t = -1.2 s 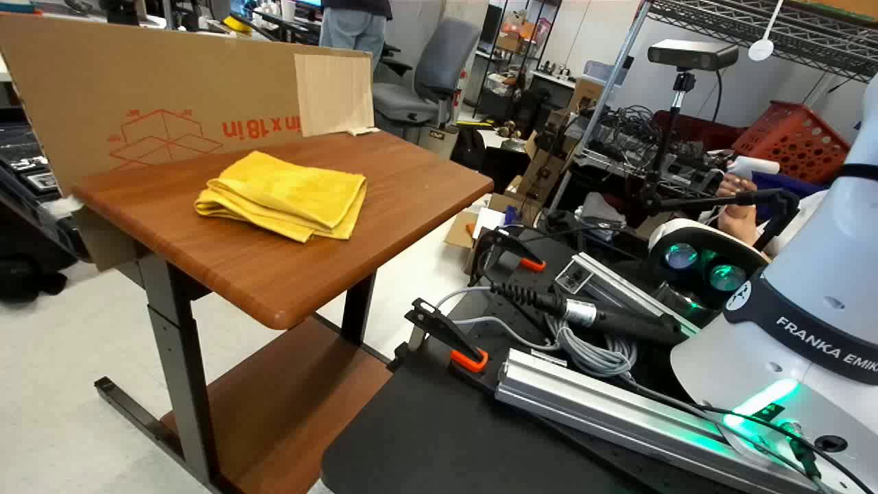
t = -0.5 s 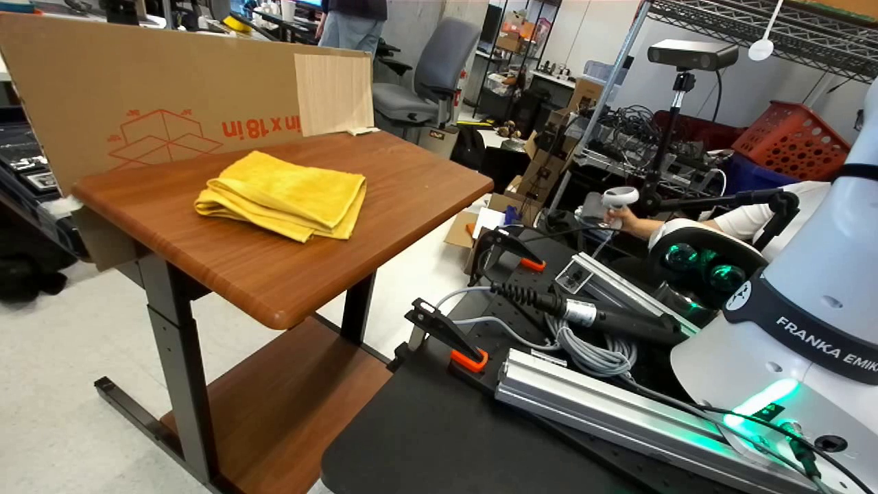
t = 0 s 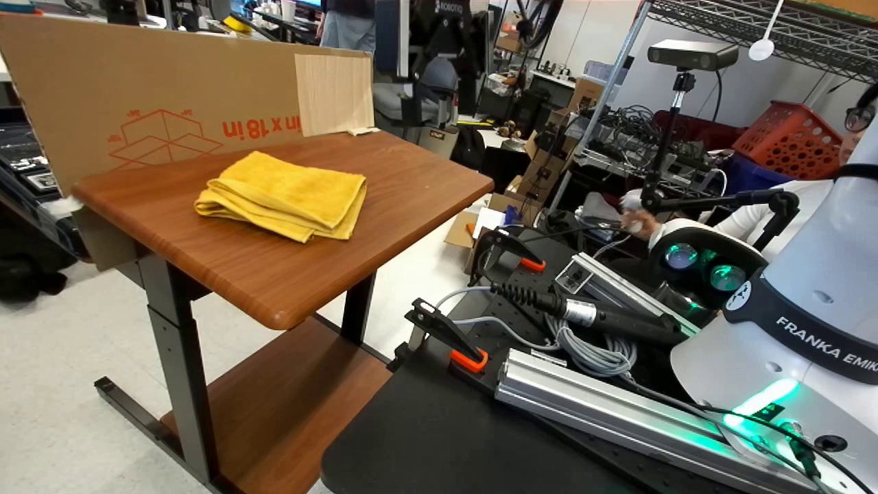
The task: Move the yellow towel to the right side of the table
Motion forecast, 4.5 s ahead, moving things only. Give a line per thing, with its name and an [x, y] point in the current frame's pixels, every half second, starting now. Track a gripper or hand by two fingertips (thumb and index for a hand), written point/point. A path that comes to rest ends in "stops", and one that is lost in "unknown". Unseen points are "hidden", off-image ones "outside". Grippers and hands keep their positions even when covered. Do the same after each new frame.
yellow folded towel: [284, 195] [284, 195] [284, 195] [284, 195] [284, 195] [298, 191] [355, 174] [410, 171] [421, 168] [432, 166]
human hand: [638, 213]/[621, 218] [691, 206]/[677, 210] [642, 234]/[626, 237] [621, 253]/[603, 255] [635, 263]/[620, 268] outside outside outside outside [722, 193]/[708, 200]
gripper: [465, 114]/[416, 124] [434, 115]/[377, 115] [355, 120]/[282, 100] [311, 152]/[247, 134] [293, 195]/[230, 183] [301, 189]/[242, 177] [361, 167]/[316, 148] [414, 172]/[378, 150] [437, 156]/[410, 131] [400, 133]/[373, 104]

